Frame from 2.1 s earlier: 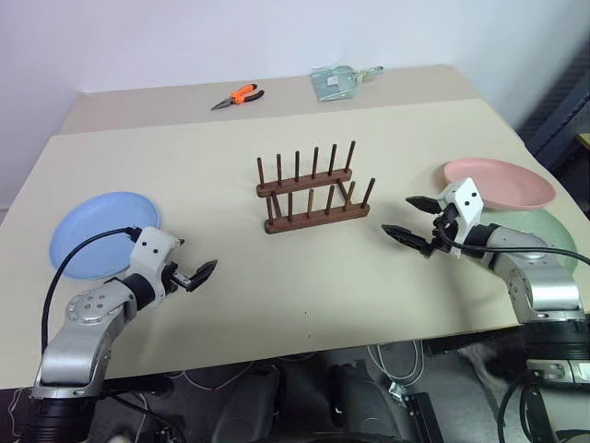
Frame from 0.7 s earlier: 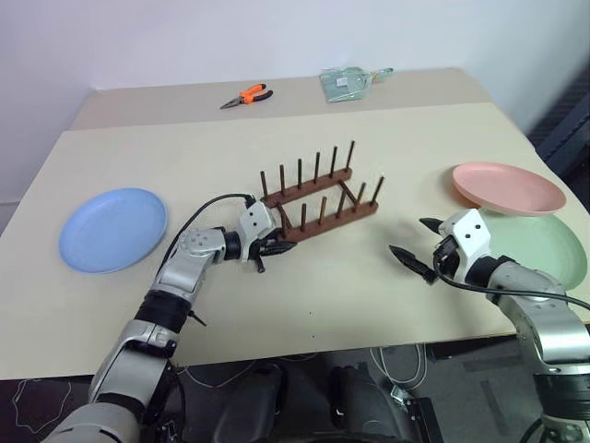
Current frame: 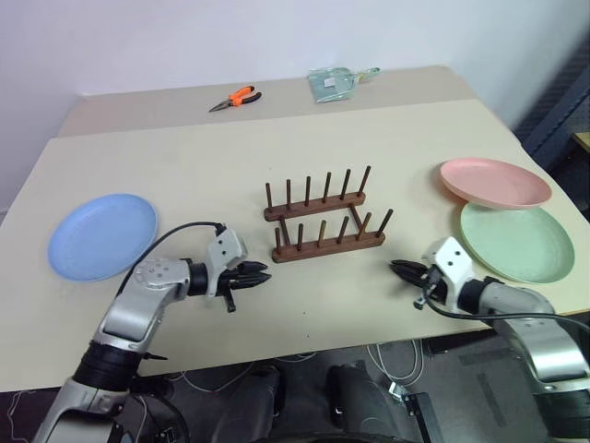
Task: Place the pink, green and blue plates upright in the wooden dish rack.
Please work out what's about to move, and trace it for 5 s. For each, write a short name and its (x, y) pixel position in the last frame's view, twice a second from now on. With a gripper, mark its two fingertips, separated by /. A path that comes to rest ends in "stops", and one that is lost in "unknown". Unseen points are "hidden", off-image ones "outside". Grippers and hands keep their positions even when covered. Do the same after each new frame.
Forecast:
wooden dish rack: (324, 221) (334, 204) (333, 195) stops
pink plate: (495, 183) (507, 191) (506, 191) (502, 180) (481, 123) (431, 114) (395, 150) (383, 162) stops
green plate: (517, 242) (528, 250) (527, 250) (526, 249) (521, 245) (522, 245) (522, 245) (523, 244) (525, 243) (469, 182) (400, 106)
blue plate: (102, 237) (116, 229) (114, 232) (113, 232) (106, 236) stops
left gripper: (268, 267)/(272, 276) (292, 239)/(299, 248) (282, 241)/(290, 249) (298, 252)/(304, 261) (292, 254)/(299, 263) (294, 252)/(301, 260) (294, 251)/(301, 260) (299, 249)/(311, 268) (303, 245)/(324, 277) (283, 235)/(306, 264) (257, 222)/(282, 247)
right gripper: (392, 261)/(389, 266) (374, 231)/(368, 239) (436, 207)/(420, 229) (496, 184)/(489, 195) (476, 148)/(468, 153) (440, 133)/(421, 136) (422, 149)/(387, 151) (450, 178)/(422, 189) (501, 237)/(482, 260) (453, 176)/(447, 182) (406, 86)/(398, 88)

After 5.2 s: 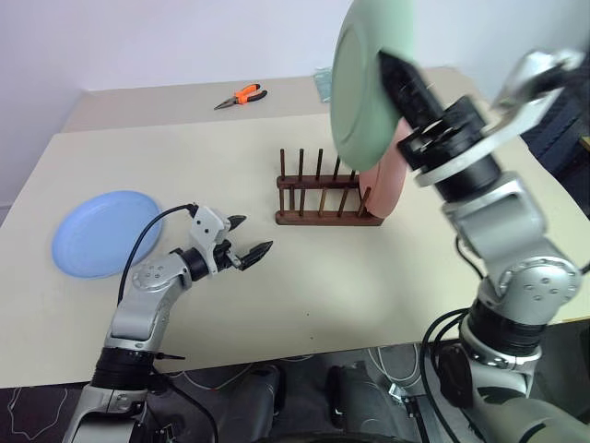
pink plate: (383, 162) (381, 161) (383, 161) (385, 161) (382, 162) (375, 160) stops
green plate: (372, 76) (342, 145) (340, 157) (340, 159) (337, 160) (330, 159) (328, 159) (328, 159) (327, 159) (342, 160) (349, 161)
blue plate: (106, 234) (105, 235) (106, 234) (107, 233) (152, 185) (223, 109) (251, 91) (251, 71) (270, 104) (283, 150) (286, 159)
left gripper: (247, 217)/(273, 241) (247, 218)/(273, 245) (173, 225)/(191, 250) (81, 234)/(88, 255) (108, 194)/(110, 202) (165, 104)/(170, 112) (131, 82)/(146, 80) (28, 64)/(60, 48) (180, 187)/(204, 194) (220, 212)/(241, 224) (232, 217)/(252, 229)
right gripper: (387, 50)/(379, 51) (347, 115)/(339, 116) (317, 125)/(303, 149) (285, 127)/(264, 180) (269, 133)/(253, 191) (259, 135)/(250, 193) (254, 130)/(250, 165) (244, 130)/(242, 137) (266, 115)/(256, 117) (289, 123)/(268, 119) (321, 110)/(301, 122)

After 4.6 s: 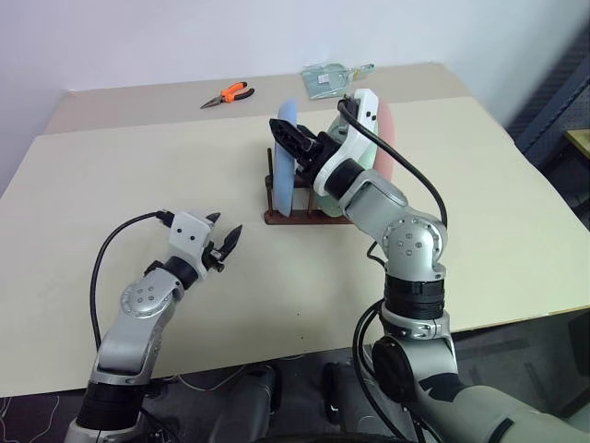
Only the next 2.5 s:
left gripper: (221, 212)/(242, 224) (234, 218)/(255, 230) (258, 223)/(276, 238) (264, 227)/(281, 243) (263, 228)/(281, 245) (237, 218)/(255, 232)
right gripper: (293, 124)/(269, 119) (328, 107)/(309, 122) (359, 179)/(353, 187) (363, 197)/(360, 203) (350, 186)/(348, 190) (471, 88)/(464, 93)

